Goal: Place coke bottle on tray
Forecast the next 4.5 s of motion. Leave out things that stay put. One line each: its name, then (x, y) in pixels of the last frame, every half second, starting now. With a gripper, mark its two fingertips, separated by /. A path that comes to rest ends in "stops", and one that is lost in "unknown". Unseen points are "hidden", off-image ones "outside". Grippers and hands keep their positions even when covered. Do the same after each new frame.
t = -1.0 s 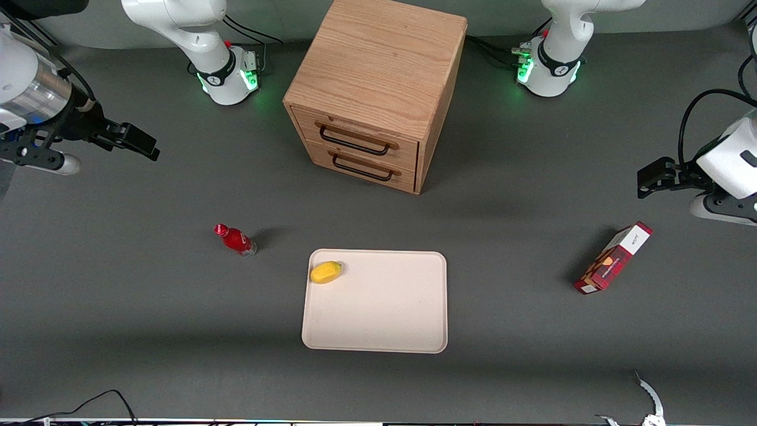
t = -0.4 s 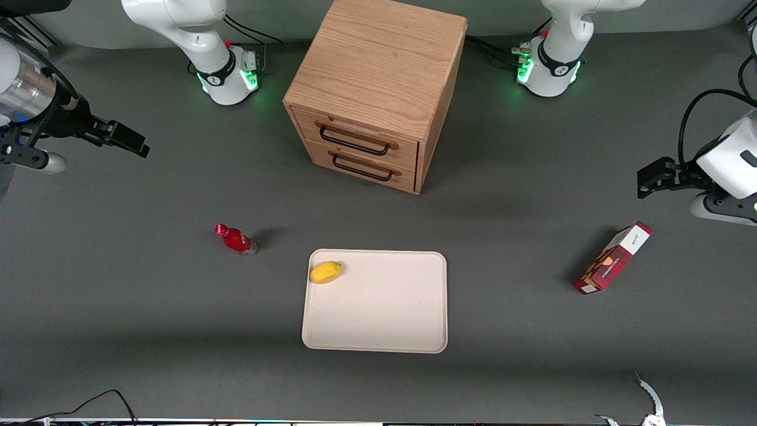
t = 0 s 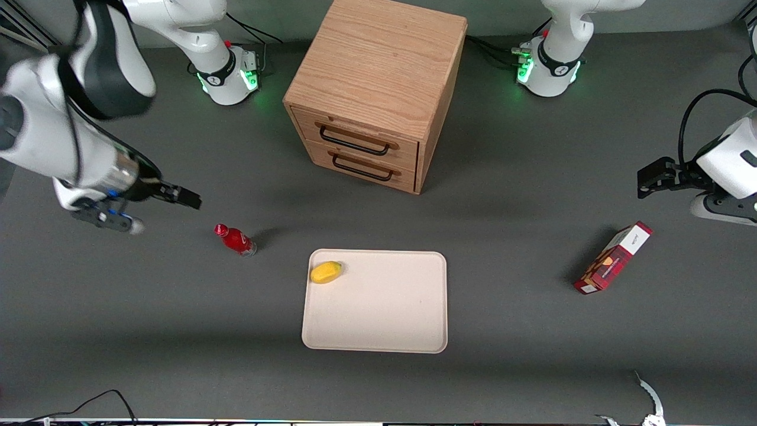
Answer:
red coke bottle: (237, 240) (237, 240) (238, 241) (224, 235) (192, 213) (217, 227) (290, 290) (307, 307) (317, 317) (317, 317)
gripper: (165, 197)/(199, 206) (203, 229)/(233, 239) (215, 234)/(233, 239) (218, 232)/(228, 235) (151, 196)/(165, 197) (199, 213)/(212, 218) (281, 290)/(291, 298) (301, 306)/(311, 315) (264, 274)/(297, 295) (109, 151)/(159, 161)

